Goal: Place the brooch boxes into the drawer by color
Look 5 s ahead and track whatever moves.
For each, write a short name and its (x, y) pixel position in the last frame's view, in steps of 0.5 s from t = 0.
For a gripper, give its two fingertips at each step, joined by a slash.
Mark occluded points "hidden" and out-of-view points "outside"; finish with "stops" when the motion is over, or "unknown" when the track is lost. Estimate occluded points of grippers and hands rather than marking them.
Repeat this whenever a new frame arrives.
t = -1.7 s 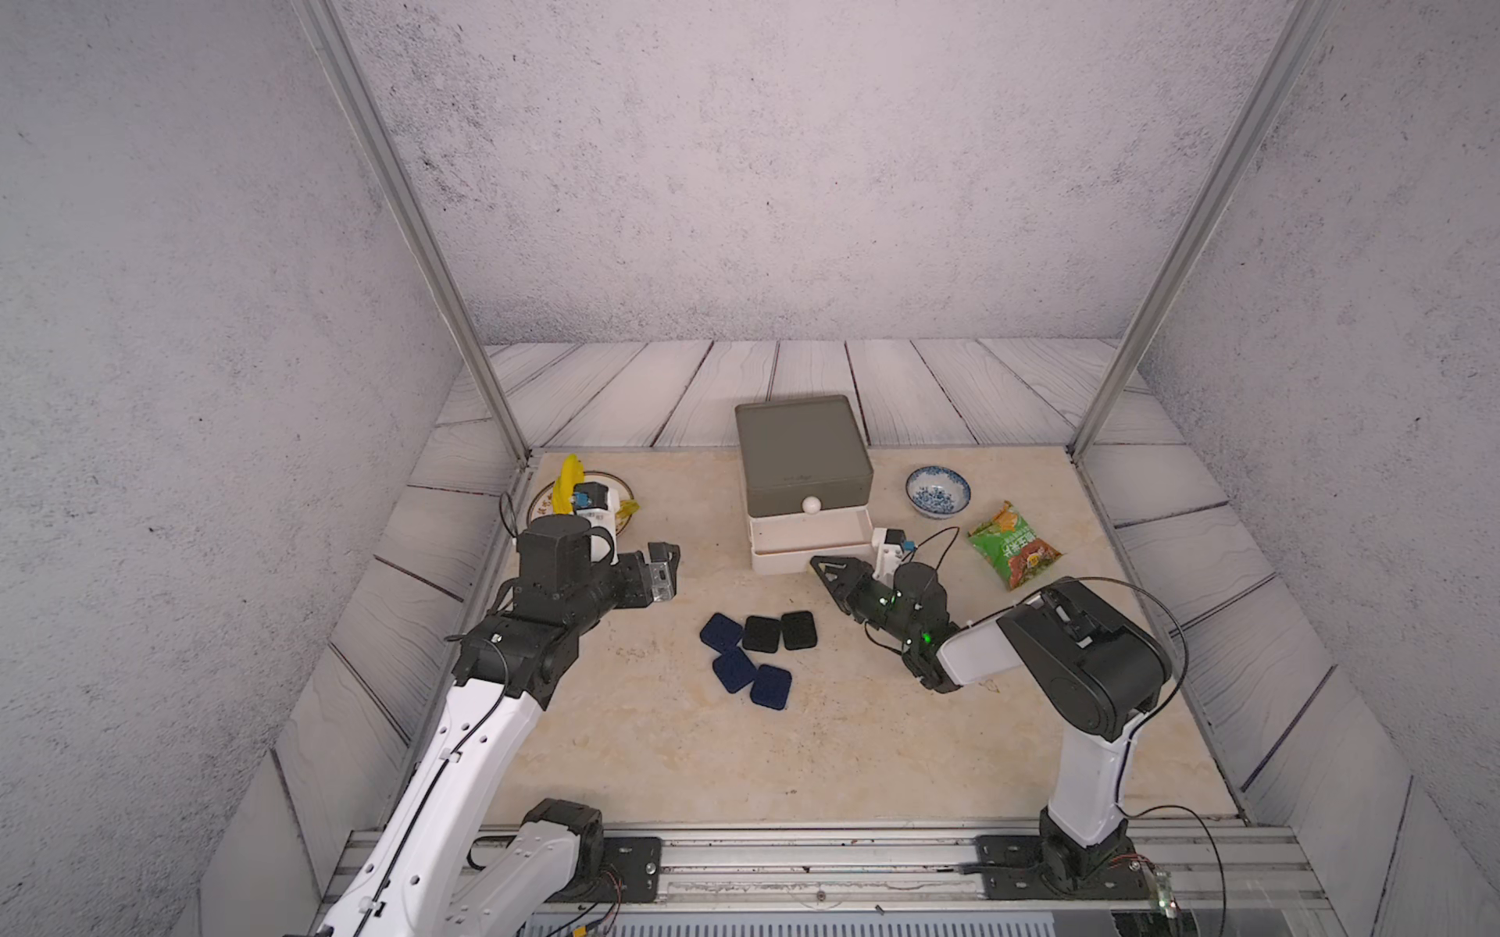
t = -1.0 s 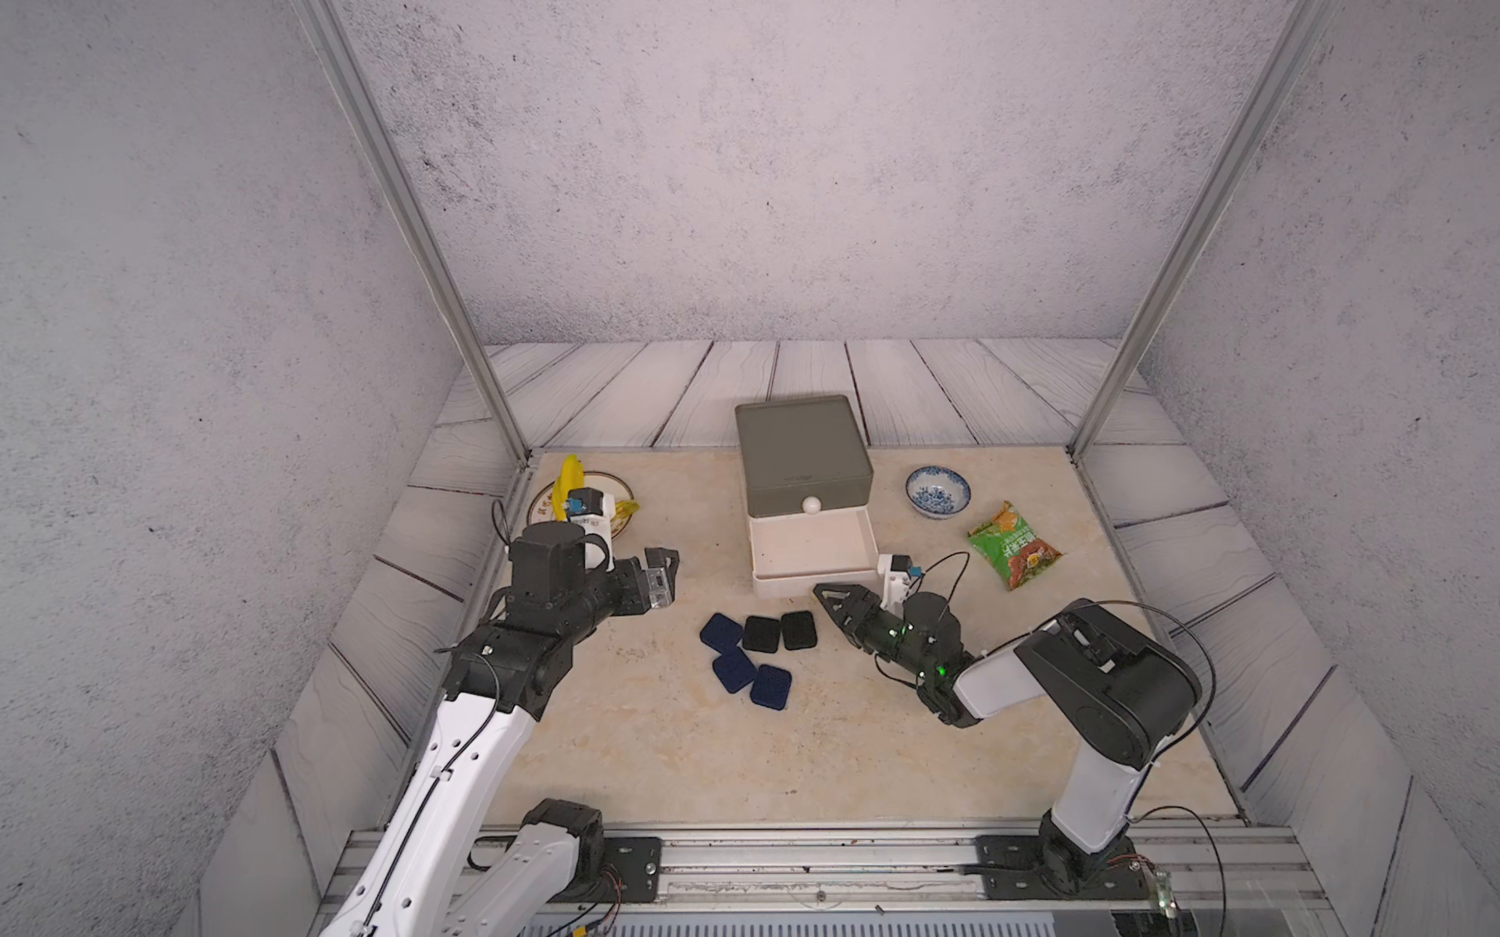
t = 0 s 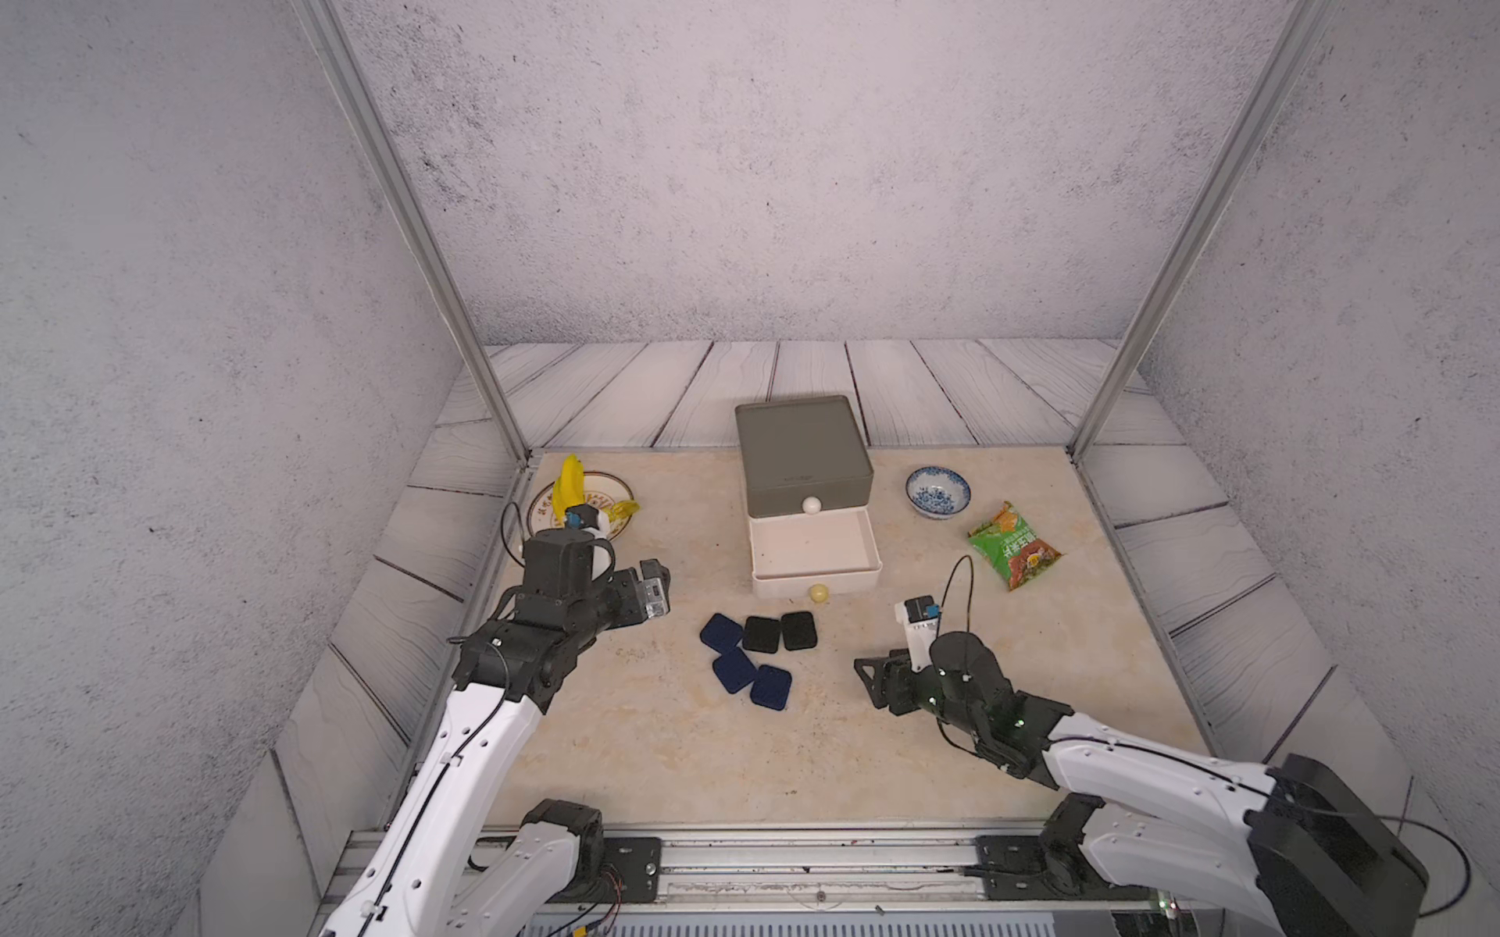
robot's right gripper: (856, 663)/(891, 655) (808, 662)/(843, 644) (773, 693)/(803, 663) (762, 710)/(785, 672) (753, 702)/(775, 664) (752, 690)/(766, 666) (758, 691)/(769, 671) (772, 705)/(801, 656) (776, 700)/(812, 648) (754, 706)/(789, 658) (756, 699)/(780, 666)

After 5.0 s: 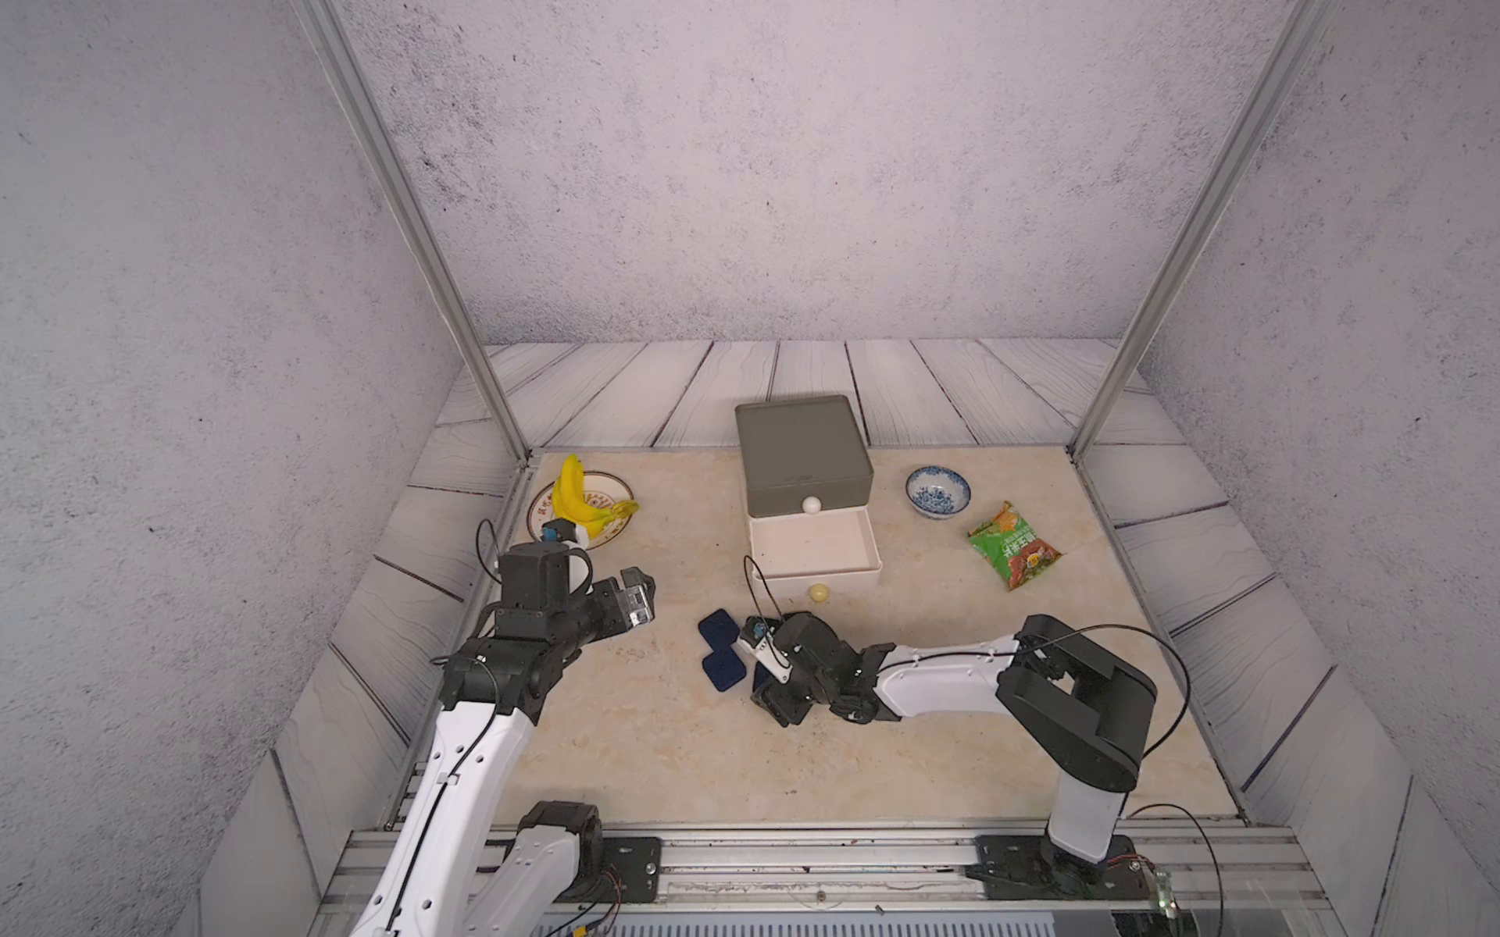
navy blue brooch box: (771, 679) (763, 636) (791, 537) (780, 544) (776, 552) stops
robot's right gripper: (756, 699)/(780, 666) (755, 671)/(781, 634) (773, 554)/(808, 530) (760, 558)/(796, 538) (762, 555)/(797, 537) (756, 555)/(799, 533) (765, 549)/(811, 523) (757, 675)/(797, 637) (713, 675)/(751, 635) (715, 692)/(753, 654) (709, 692)/(747, 656)

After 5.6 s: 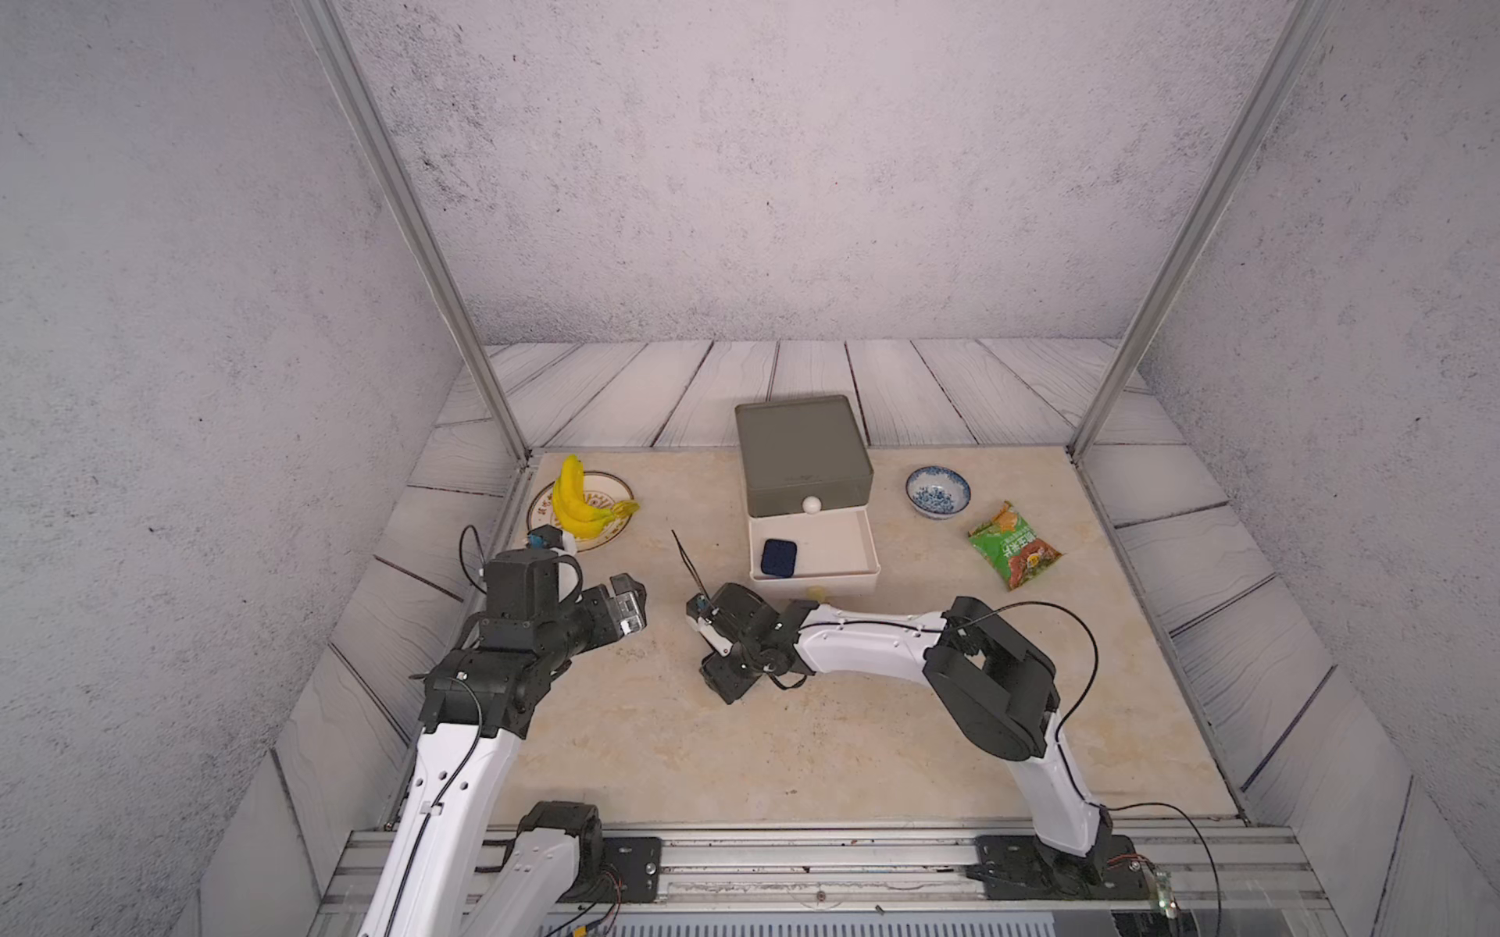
navy blue brooch box: (720, 665) (717, 626) (774, 557) (821, 547) stops
robot's left gripper: (580, 612)/(642, 590) (578, 610)/(641, 589) (593, 594)/(652, 573) (610, 588)/(665, 566) (613, 584)/(667, 562) (616, 587)/(670, 566) (635, 610)/(690, 590) (668, 622)/(723, 606) (678, 620)/(726, 606) stops
robot's right gripper: (708, 685)/(736, 657) (710, 656)/(734, 632) (807, 545)/(838, 530) (817, 557)/(846, 545) (808, 558)/(836, 545) (799, 560)/(835, 541) (806, 516)/(849, 495) (851, 560)/(896, 536) (864, 576)/(911, 550) stops

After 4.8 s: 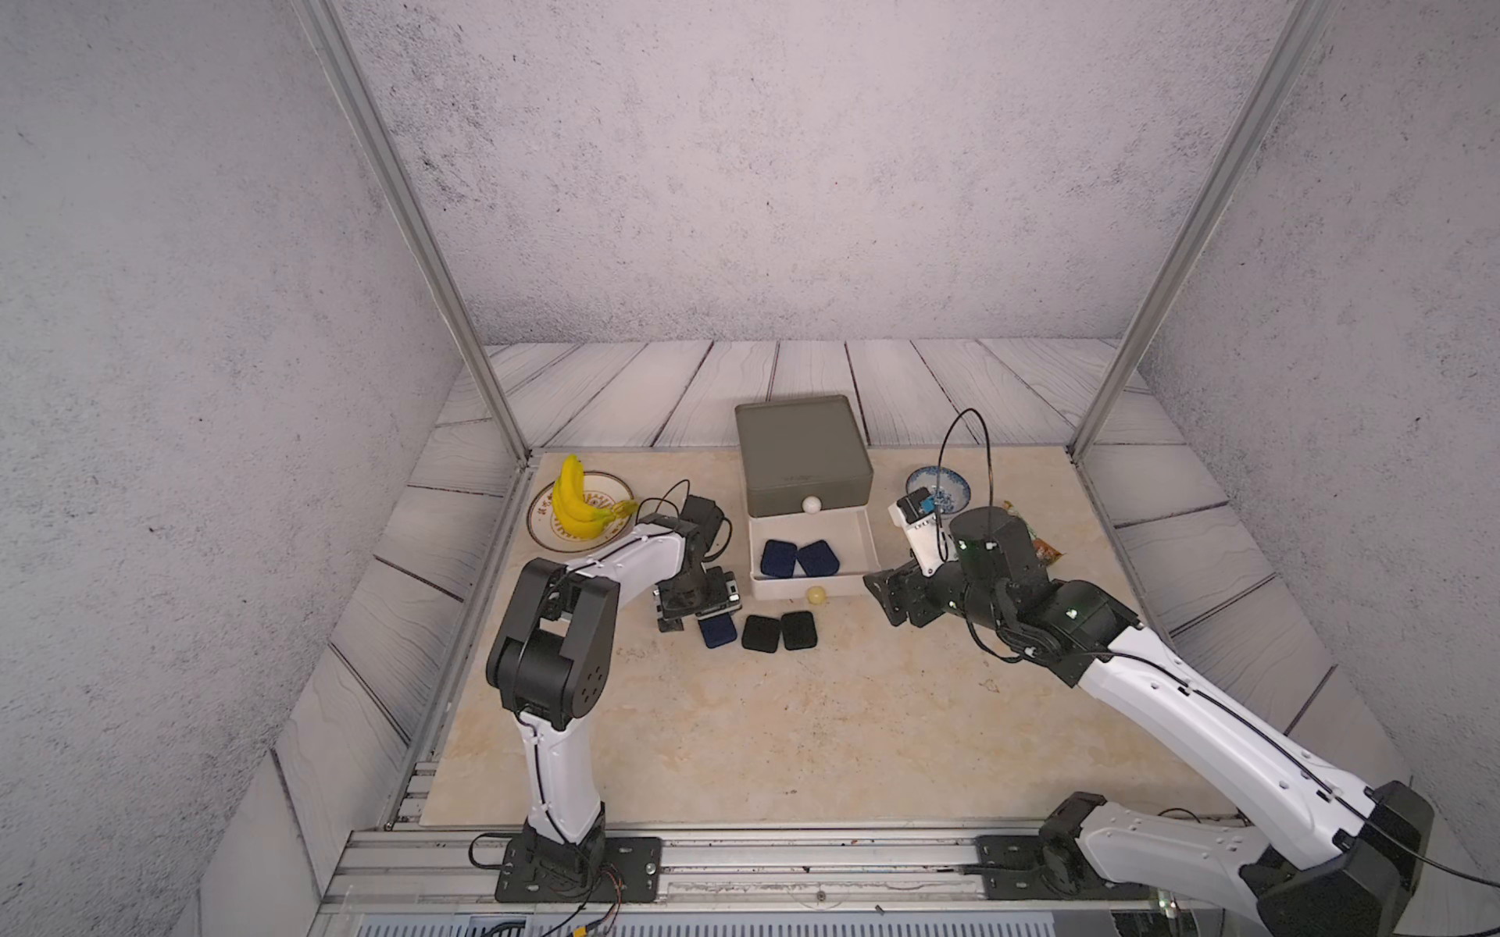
navy blue brooch box: (717, 628) (710, 633) (707, 635) (699, 631) (698, 594) (707, 556) (708, 550) (708, 550) (710, 548) (841, 520) (851, 546)
robot's left gripper: (684, 626)/(733, 612) (690, 626)/(726, 616) (686, 634)/(724, 624) (684, 630)/(716, 623) (678, 589)/(712, 579) (686, 539)/(717, 525) (687, 538)/(718, 523) (687, 537)/(718, 522) (676, 540)/(729, 516) (616, 547)/(674, 521) (618, 550)/(676, 526)
robot's right gripper: (867, 579)/(914, 553) (866, 579)/(914, 553) (867, 584)/(914, 557) (863, 587)/(909, 560) (839, 593)/(877, 568) (764, 586)/(790, 572) (726, 560)/(750, 549) (711, 551)/(733, 541) (713, 546)/(724, 542) (844, 528)/(857, 528) (853, 551)/(866, 551)

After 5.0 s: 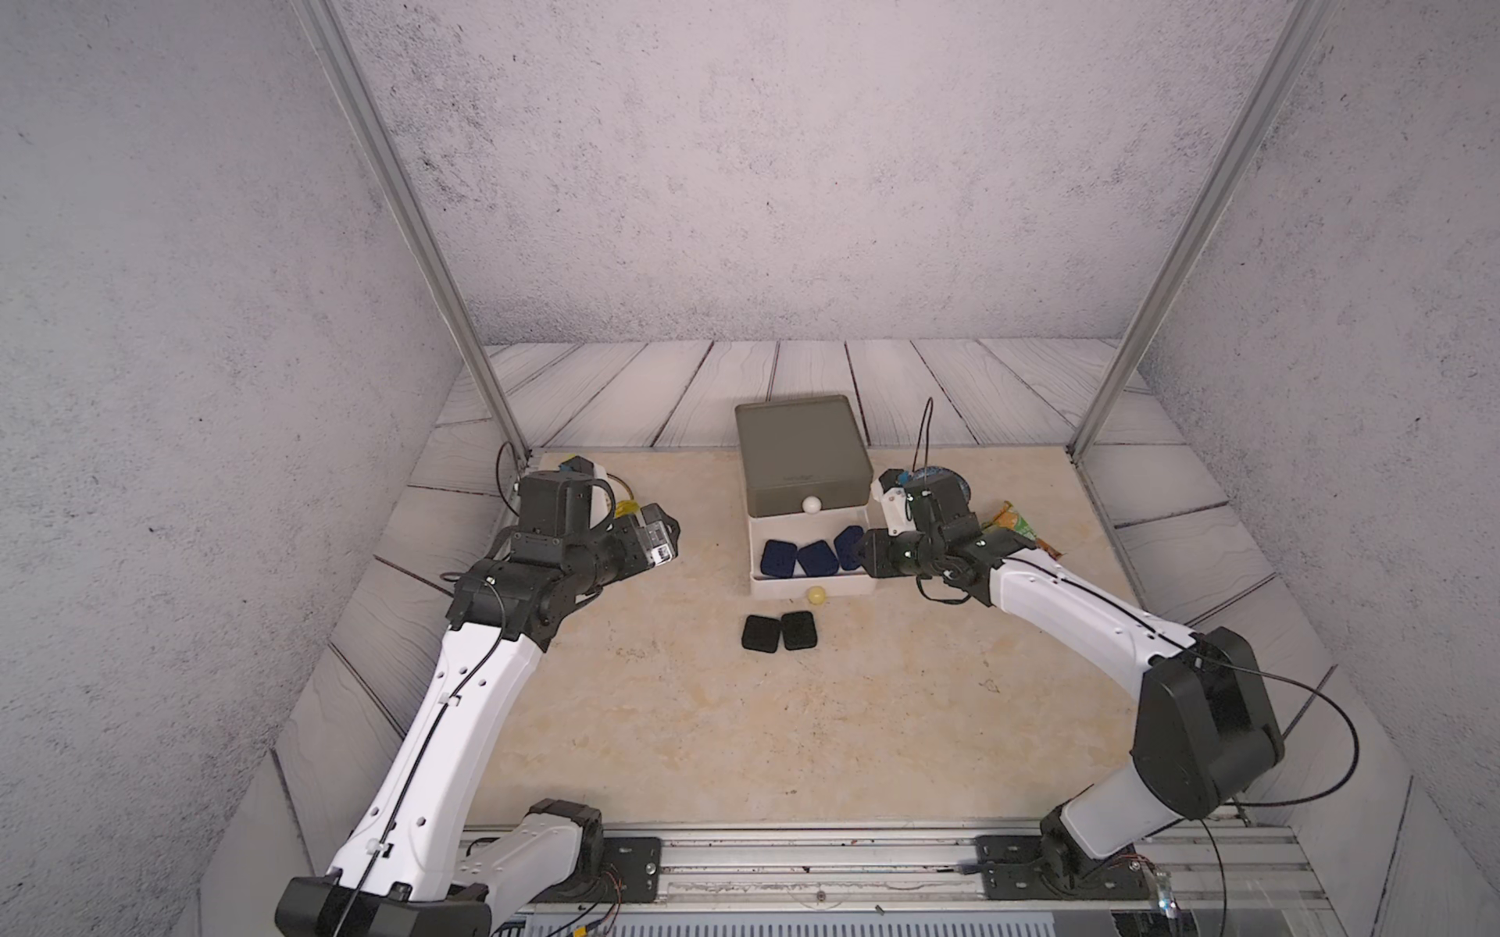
robot's right gripper: (853, 551)/(866, 551) (848, 538)/(861, 537) (839, 547)/(852, 545) (829, 544)/(858, 540) (847, 528)/(870, 524) (840, 536)/(842, 536) (842, 541)/(844, 540) (854, 537)/(860, 535) (854, 551)/(885, 546) (826, 593)/(849, 600) (812, 584)/(828, 590)

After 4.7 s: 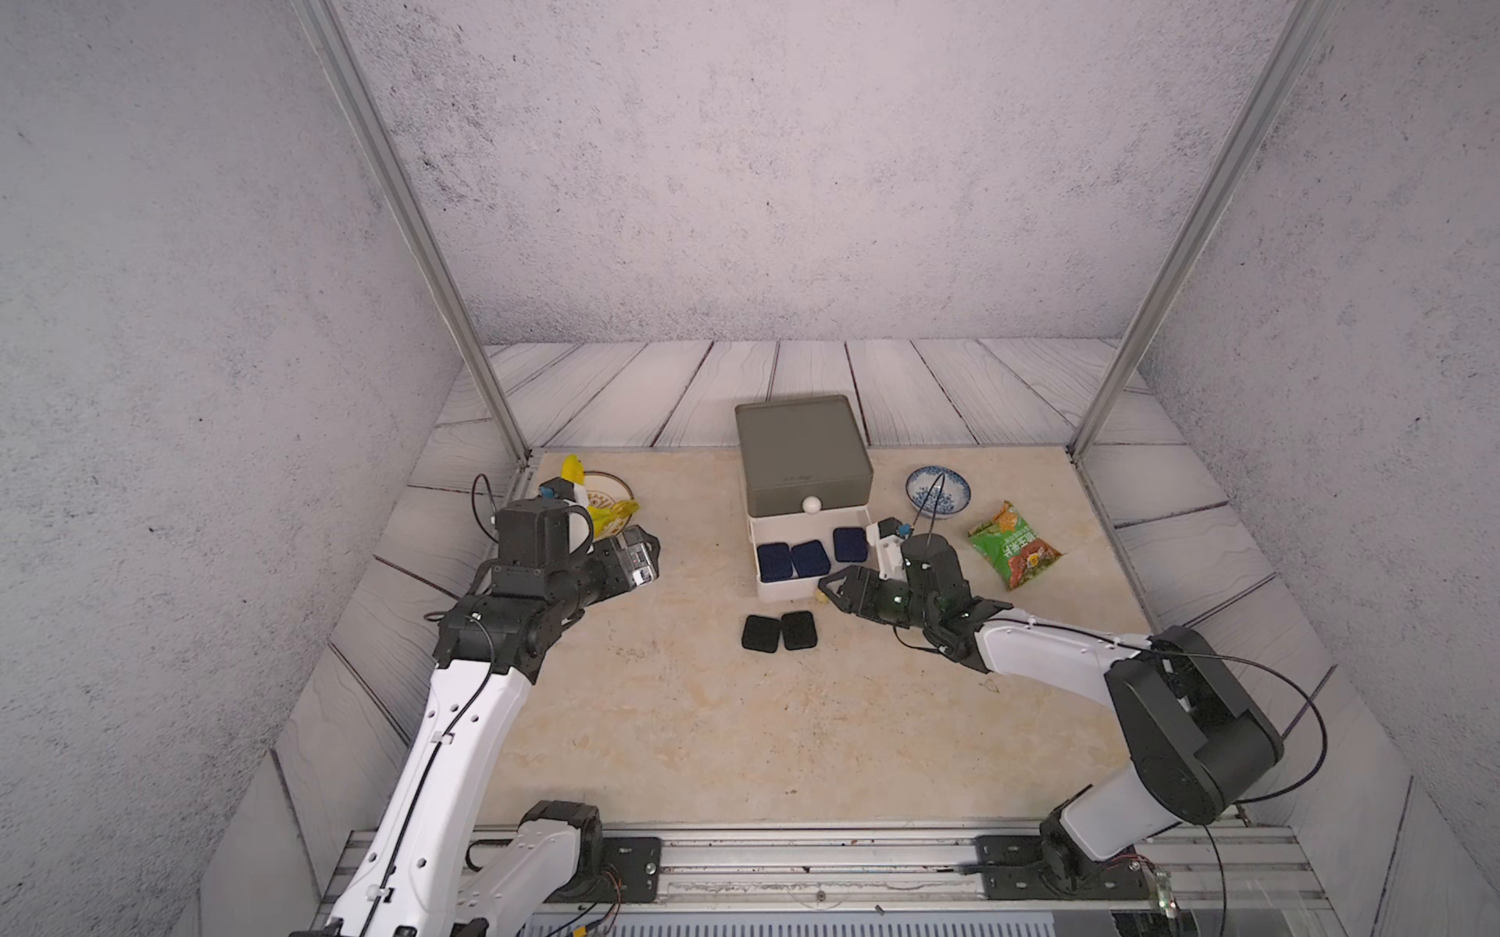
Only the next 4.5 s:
white drawer with yellow knob: (816, 555) (810, 542) (809, 527) (809, 527) (808, 525) (806, 513) stops
navy blue brooch box: (773, 562) (768, 546) (769, 529) (769, 529) (769, 529) hidden hidden hidden hidden hidden
navy blue brooch box: (811, 560) (802, 545) (799, 529) (799, 529) (799, 529) hidden hidden hidden hidden hidden
robot's right gripper: (819, 584)/(840, 591) (813, 577)/(821, 579) (807, 552)/(820, 556) (812, 552)/(829, 555) (805, 559)/(821, 564) (805, 543)/(812, 545) (805, 546)/(823, 550) (819, 577)/(844, 584) (805, 562)/(825, 571) (803, 559)/(821, 569)

